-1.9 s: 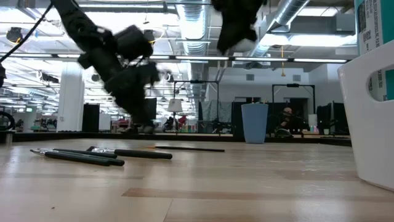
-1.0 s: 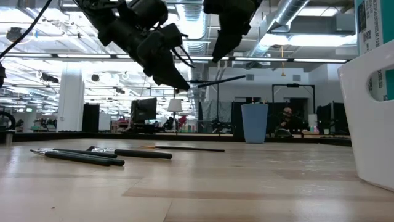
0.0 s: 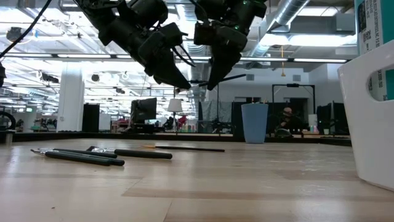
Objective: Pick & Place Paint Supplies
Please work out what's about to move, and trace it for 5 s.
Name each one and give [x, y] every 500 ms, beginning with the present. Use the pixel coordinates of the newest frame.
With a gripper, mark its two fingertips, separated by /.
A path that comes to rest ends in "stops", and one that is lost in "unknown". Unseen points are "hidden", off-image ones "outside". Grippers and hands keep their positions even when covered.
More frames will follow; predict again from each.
black paintbrush with silver ferrule: [216, 82] [216, 82] [222, 71] hidden hidden hidden hidden hidden hidden hidden hidden
robot's left gripper: [189, 88]/[189, 88] [190, 87]/[190, 87] [189, 67]/[189, 64] [185, 4]/outside outside outside outside outside outside outside outside
robot's right gripper: [210, 88]/[209, 91] [210, 89]/[210, 89] [217, 69]/[217, 69] outside outside outside outside outside stops

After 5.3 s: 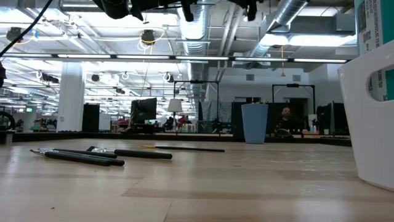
black paintbrush with silver ferrule: hidden [222, 18] [222, 26] [223, 31] [223, 33] [224, 28] [236, 20] [264, 42] [262, 78] [258, 100] [257, 114]
robot's left gripper: outside [221, 6]/[221, 6] [222, 13]/[222, 13] [222, 14]/[222, 14] [222, 16]/[222, 16] [221, 14]/[222, 14] [218, 14]/[219, 2] outside outside outside [194, 19]/[196, 2]
robot's right gripper: outside [227, 4]/[229, 17] [214, 7]/[216, 19] [212, 4]/[213, 14] [208, 12]/[210, 20] [209, 12]/[209, 12] outside [263, 26]/[263, 26] [259, 61]/[259, 61] [253, 73]/[255, 74] [255, 64]/[262, 71]

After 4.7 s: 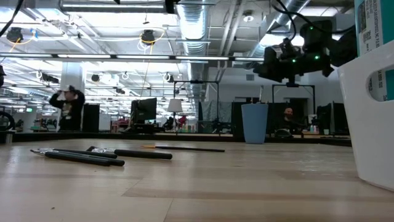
black paintbrush with silver ferrule: [258, 109] [257, 118] stops
thin paintbrush with gold ferrule: [183, 149] [183, 149] [183, 149] [183, 149] [183, 149] [189, 148] [208, 120] [215, 110] [218, 106] [221, 102] [222, 101]
robot's left gripper: outside [180, 55]/[182, 43] [157, 108]/[154, 102] [152, 139]/[148, 137] [150, 153]/[145, 154] [150, 152]/[150, 152] [176, 116]/[176, 116] [181, 108]/[181, 108] [182, 107]/[182, 107] [185, 103]/[185, 103] [186, 101]/[186, 101]
robot's right gripper: [253, 71]/[257, 75] [256, 66]/[263, 73] [252, 65]/[256, 72] [250, 62]/[253, 69] [248, 59]/[251, 66] [248, 58]/[250, 64] [234, 55]/[236, 60] [200, 69]/[199, 74] [200, 103]/[198, 105] [195, 101]/[193, 103] [194, 103]/[193, 105]

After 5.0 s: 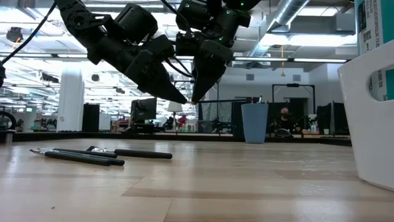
thin paintbrush with gold ferrule: [222, 101] [224, 94] [224, 96] [228, 74] [237, 55] [246, 73] [245, 84] [246, 90] [252, 119] stops
robot's left gripper: [186, 101]/[186, 101] [189, 97]/[189, 97] [189, 97]/[189, 97] [191, 67]/[191, 64] [180, 32]/[182, 26] [180, 32]/[182, 25] [180, 32]/[182, 25] [180, 32]/[182, 25] [180, 33]/[182, 26] [162, 42]/[160, 29] [124, 67]/[111, 47]
robot's right gripper: [194, 103]/[193, 105] [196, 104]/[195, 105] [198, 106]/[197, 106] [204, 80]/[204, 80] [222, 42]/[222, 42] [236, 63]/[236, 63] [234, 70]/[234, 70] [234, 76]/[235, 77] [235, 69]/[239, 71] [254, 49]/[259, 53] [255, 47]/[257, 53]

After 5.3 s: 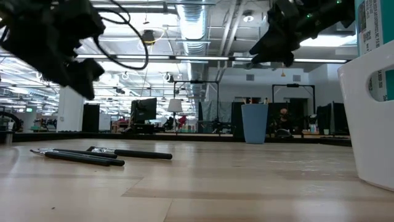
thick black flat paintbrush: [130, 153] [130, 153] [130, 153] [130, 153] [130, 153] [130, 153] [130, 153] [129, 154] [152, 135] [187, 108] [213, 85]
robot's left gripper: [92, 98]/[70, 85] [108, 108]/[88, 99] [109, 129]/[91, 124] [117, 124]/[101, 119] [121, 123]/[107, 119] [116, 139]/[102, 139] [112, 150]/[94, 152] [99, 154]/[94, 155] [115, 145]/[115, 145] [172, 105]/[172, 105] [188, 88]/[188, 88]
robot's right gripper: [249, 54]/[251, 61] [246, 51]/[248, 59] [245, 51]/[247, 58] [247, 54]/[249, 62] [248, 55]/[250, 62] [248, 55]/[250, 62] [250, 59]/[252, 66] [250, 59]/[252, 66] [248, 56]/[250, 63] [227, 49]/[229, 57] [204, 78]/[204, 85]

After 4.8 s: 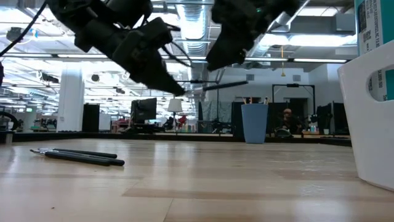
thick black flat paintbrush: [211, 88] [215, 82] [223, 69] [232, 56] hidden hidden hidden hidden hidden hidden hidden
robot's left gripper: [183, 94]/[183, 94] [188, 87]/[188, 87] [191, 83]/[191, 83] [192, 64]/[192, 61] [183, 18]/[185, 5] [195, 1]/outside outside outside outside outside outside
robot's right gripper: [207, 62]/[208, 70] [204, 81]/[204, 88] [205, 85]/[205, 87] [205, 70]/[205, 71] [211, 10]/[211, 11] outside outside outside outside outside outside

